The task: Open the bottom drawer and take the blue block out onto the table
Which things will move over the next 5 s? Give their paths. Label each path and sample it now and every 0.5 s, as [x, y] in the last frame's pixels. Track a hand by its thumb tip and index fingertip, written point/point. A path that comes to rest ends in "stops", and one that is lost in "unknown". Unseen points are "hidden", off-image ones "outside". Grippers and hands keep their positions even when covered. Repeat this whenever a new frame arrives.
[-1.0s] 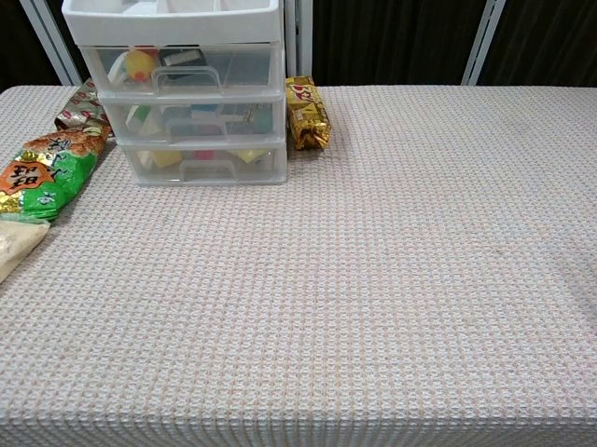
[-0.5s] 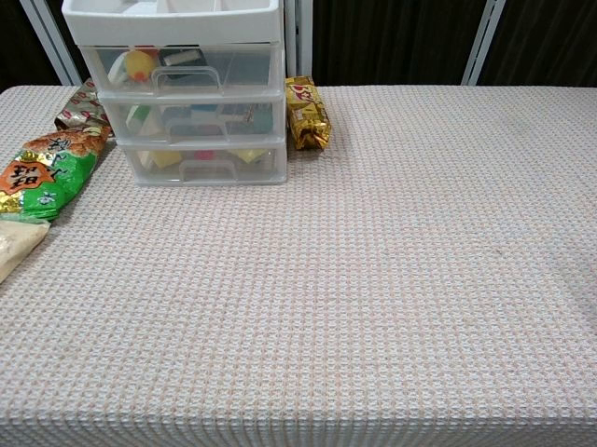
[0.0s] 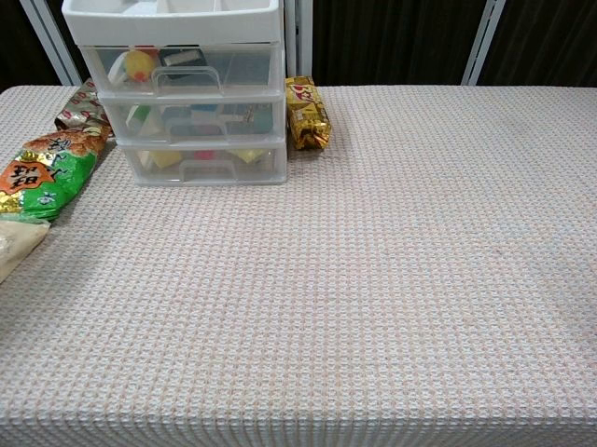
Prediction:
blue and white block: [204, 110] [204, 110] [204, 110] [204, 110] [210, 108] [212, 110] [209, 115] [209, 115] [210, 117] [213, 120] [214, 145]
clear plastic drawer: [196, 115] [196, 115] [196, 115] [196, 115] [201, 113] [202, 115] [198, 124] [198, 124] [197, 126] [197, 131] [201, 151]
white plastic drawer cabinet: [187, 88] [187, 88] [187, 88] [187, 88] [191, 87] [194, 88] [191, 88] [191, 88] [191, 88] [191, 88] [201, 90]
black and silver robot hand: outside [163, 193]/[179, 167] [210, 166]/[211, 147] [210, 141]/[205, 129] [228, 133]/[226, 123] [221, 142]/[229, 129] [211, 155]/[222, 141] [194, 150]/[201, 122] [187, 137]/[205, 99] [202, 169]/[223, 142] [199, 197]/[225, 170]

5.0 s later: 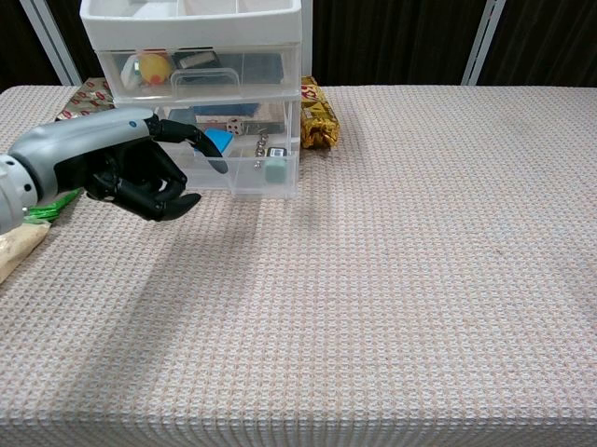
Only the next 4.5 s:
blue and white block: [214, 145] [222, 146] [220, 165] [221, 167] [221, 167] [225, 166] [228, 136] [262, 207] [269, 280] [269, 294]
clear plastic drawer: [201, 151] [210, 148] [199, 163] stops
black and silver robot hand: [199, 197]/[225, 170] [204, 217]/[236, 157] [165, 180]/[208, 117] [177, 152]/[219, 107] [201, 183]/[253, 134] [208, 183]/[247, 155] [210, 152]/[245, 120] [238, 222]/[287, 193] [226, 278]/[315, 221] outside

